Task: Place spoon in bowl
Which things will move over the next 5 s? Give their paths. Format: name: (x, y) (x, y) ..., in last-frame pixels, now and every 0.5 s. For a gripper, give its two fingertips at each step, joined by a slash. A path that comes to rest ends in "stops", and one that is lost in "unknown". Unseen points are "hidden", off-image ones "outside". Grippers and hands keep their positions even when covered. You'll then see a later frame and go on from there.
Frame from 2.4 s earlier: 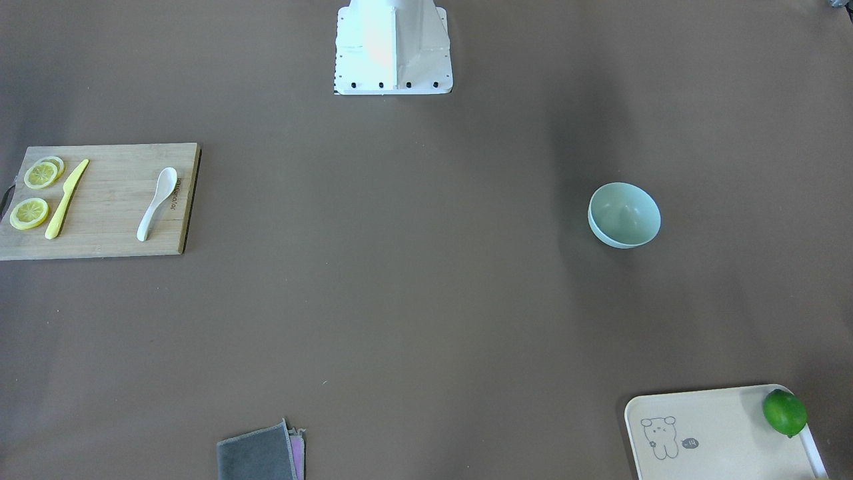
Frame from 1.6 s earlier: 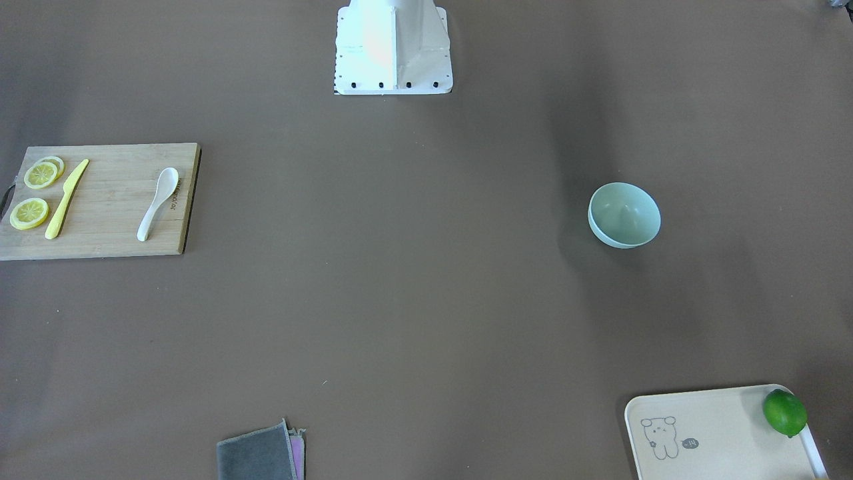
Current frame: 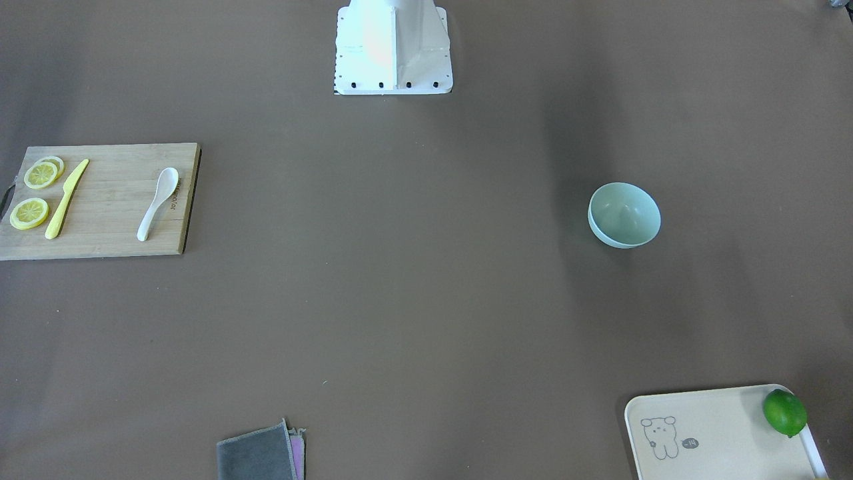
pale green bowl: (624, 216) (624, 216) (624, 216) (624, 216) (624, 216) (624, 216) (612, 213) (593, 207) (485, 197) (424, 201) (381, 209)
robot's left gripper: outside outside outside (831, 156)/(787, 153) (736, 195)/(693, 197) (680, 213)/(639, 213) (656, 217)/(630, 215) (623, 212)/(621, 211) (521, 201)/(519, 201) (434, 195)/(432, 196) (417, 207)/(415, 208)
robot's right gripper: outside outside outside outside outside outside outside outside outside (26, 183)/outside (104, 190)/(54, 196)

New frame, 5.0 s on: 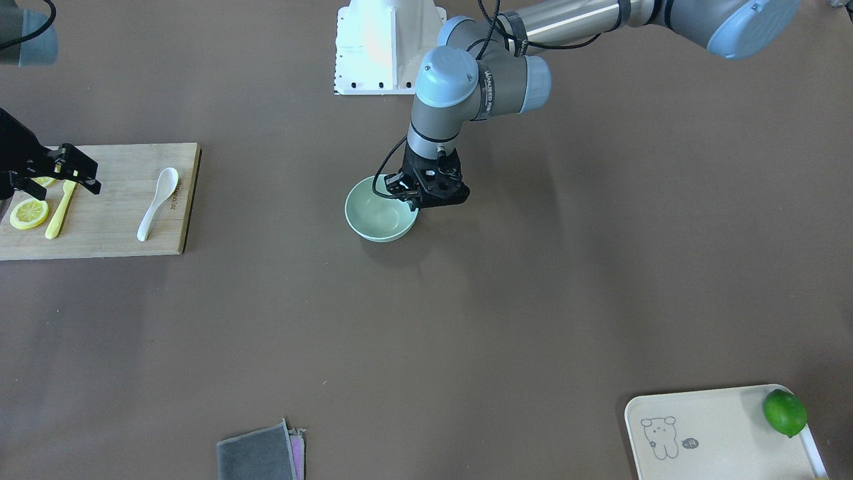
white spoon: (159, 201) (159, 201) (159, 201) (159, 201) (165, 200) (171, 199) (260, 200) (338, 214) (370, 222) (379, 223) (388, 224)
robot's left gripper: (417, 207)/(415, 207) (418, 208)/(415, 208) (432, 201)/(413, 202) (459, 184)/(415, 189) (472, 184)/(428, 189) (489, 186)/(444, 191) (589, 180)/(541, 181) (684, 184)/(634, 180) (697, 187)/(647, 183) (710, 194)/(660, 191) (800, 200)/(744, 195)
robot's right gripper: (100, 190)/(49, 196) (144, 198)/(98, 202) (159, 212)/(118, 214) (169, 213)/(132, 213) (171, 212)/(144, 212) (175, 209)/(167, 210) (256, 210)/(248, 210) (353, 229)/(345, 228) (377, 233)/(368, 232) (380, 236)/(348, 232) (226, 242)/(177, 241)

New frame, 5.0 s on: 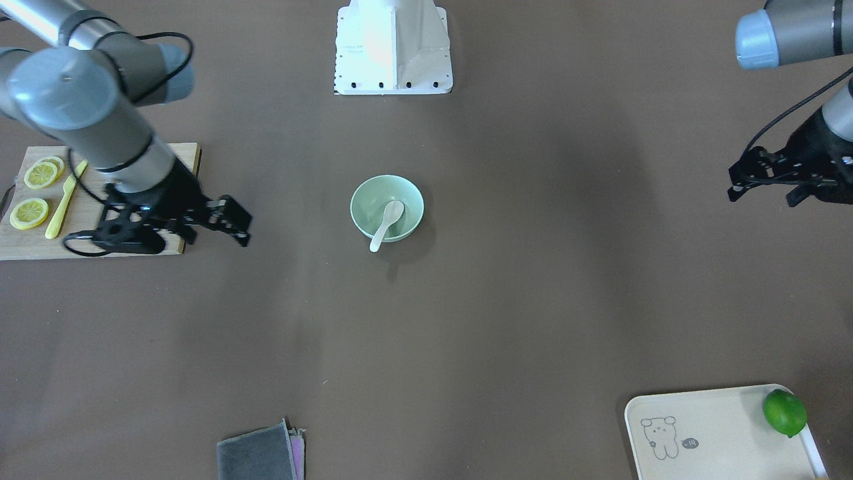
robot's left gripper: (790, 201)/(735, 196) outside outside outside outside outside stops
robot's right gripper: (246, 241)/(197, 240) (24, 230)/outside outside outside outside outside outside outside outside outside outside

